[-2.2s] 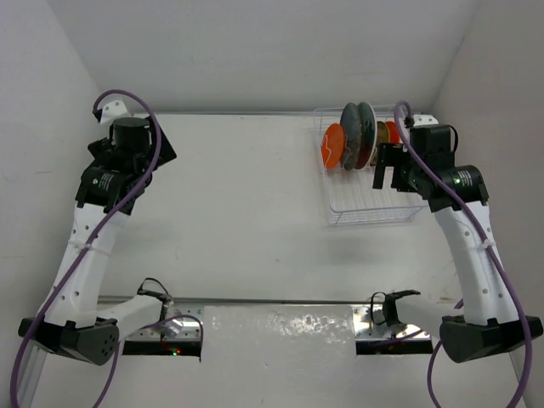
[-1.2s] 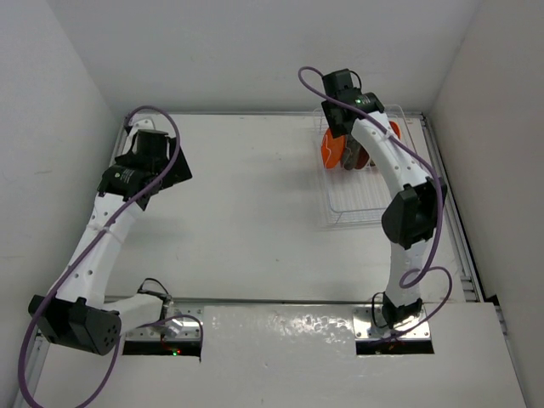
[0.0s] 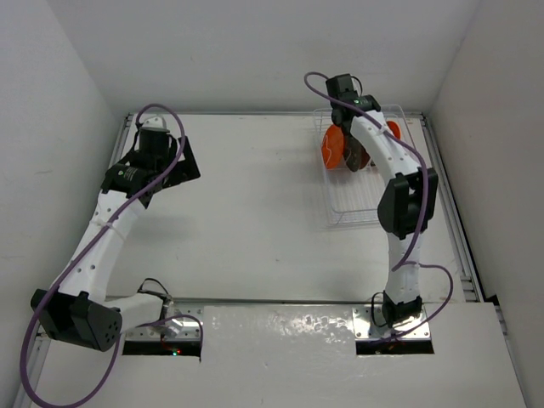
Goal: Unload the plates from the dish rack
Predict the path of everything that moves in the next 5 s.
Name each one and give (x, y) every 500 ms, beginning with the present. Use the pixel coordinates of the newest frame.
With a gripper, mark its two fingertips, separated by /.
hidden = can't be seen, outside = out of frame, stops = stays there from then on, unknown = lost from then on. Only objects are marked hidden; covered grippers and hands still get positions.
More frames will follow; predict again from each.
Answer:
large dark teal plate: (353, 138) (354, 107) (314, 115) (262, 133) (246, 134) (220, 139) (213, 144) stops
large red and teal floral plate: (362, 136) (362, 136) (362, 136) (362, 136) (362, 136) (362, 136) (362, 136) (361, 136) (363, 138) (352, 127) (311, 125)
robot's left gripper: (162, 179)/(194, 170) (200, 154)/(227, 146) (240, 142)/(249, 138) (241, 147)/(253, 143) (236, 143)/(237, 143) (211, 155)/(211, 155) (199, 161)/(210, 142) (168, 193)/(187, 174) (167, 161)/(194, 145) (208, 132)/(229, 122) (232, 131)/(246, 126)
robot's right gripper: (364, 129)/(364, 129) (390, 96)/(390, 96) (305, 135)/(305, 135) (289, 129)/(289, 129) (283, 130)/(293, 135) (321, 123)/(348, 131) (357, 121)/(385, 118) (373, 130)/(380, 128) (376, 130)/(376, 130) (396, 112)/(396, 112) (326, 132)/(326, 132)

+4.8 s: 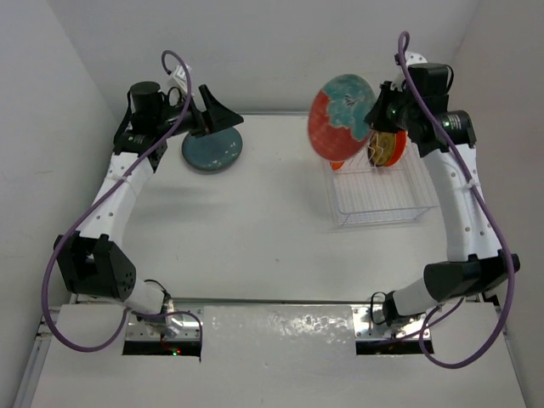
large red and teal floral plate: (342, 117) (276, 133) (271, 131) (244, 129) (220, 139) (205, 140) (208, 145) stops
small orange plate: (338, 147) (338, 147) (338, 147) (338, 147) (338, 147) (338, 147) (338, 147) (338, 147) (339, 146) (343, 137) (330, 133)
robot's left gripper: (227, 124)/(243, 119) (239, 135)/(253, 131) (248, 136)/(248, 136) (224, 137)/(224, 137) (201, 142)/(201, 141) (190, 146)/(192, 142) (183, 169)/(199, 149) (169, 184)/(191, 168) (177, 177)/(204, 163) (174, 183)/(201, 171) (175, 175)/(202, 163)
robot's right gripper: (366, 118)/(366, 118) (303, 134)/(303, 134) (298, 134)/(299, 134) (312, 129)/(326, 140) (331, 144)/(351, 156) (353, 139)/(376, 148) (347, 126)/(368, 129) (338, 142)/(354, 139) (347, 149)/(352, 147) (357, 136)/(357, 136) (335, 136)/(335, 136)

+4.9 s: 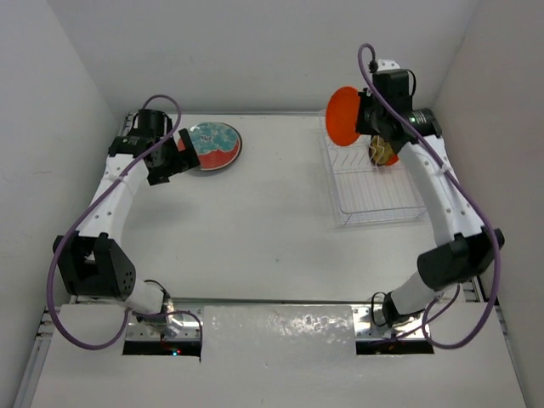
small orange plate: (344, 116) (289, 182) (284, 190) stops
small yellow patterned plate: (383, 144) (383, 144) (383, 144) (383, 144) (383, 144) (383, 144) (389, 134) (327, 133) (290, 169) (284, 190) (285, 191)
robot's left gripper: (172, 179)/(200, 166) (179, 169)/(206, 157) (177, 170)/(204, 158) (179, 190)/(206, 179) (182, 197)/(209, 186) (187, 199)/(213, 189) (187, 196)/(213, 187) (189, 187)/(214, 176) stops
robot's right gripper: (357, 123)/(358, 123) (301, 185)/(301, 185) (321, 123)/(345, 126) (378, 135)/(395, 133) (385, 142)/(400, 140) (396, 143)/(398, 142) (404, 132)/(404, 132) (363, 109)/(363, 109) (300, 180)/(300, 180) (301, 138)/(327, 140) (394, 130)/(420, 132)

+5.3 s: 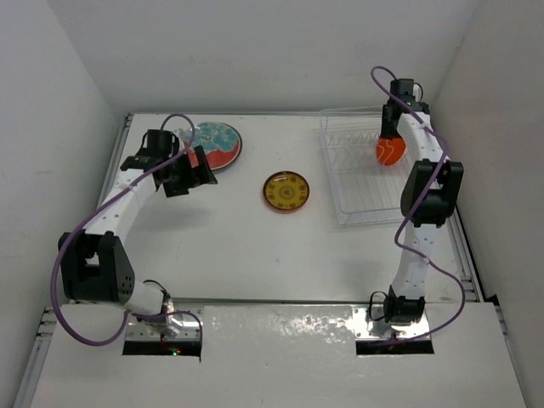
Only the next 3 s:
small orange plate: (392, 143) (393, 142) (392, 126) (336, 113) (287, 187) stops
robot's left gripper: (192, 191)/(218, 181) (193, 194)/(219, 185) (194, 192)/(219, 183) (178, 179)/(205, 166) (177, 175)/(204, 162) (174, 176)/(201, 164) (139, 175)/(170, 161)
robot's right gripper: (395, 137)/(418, 138) (404, 140)/(406, 140) (418, 121)/(419, 121) (324, 126)/(324, 126) (301, 185)/(301, 185) (292, 167)/(317, 167) (348, 164)/(382, 161)

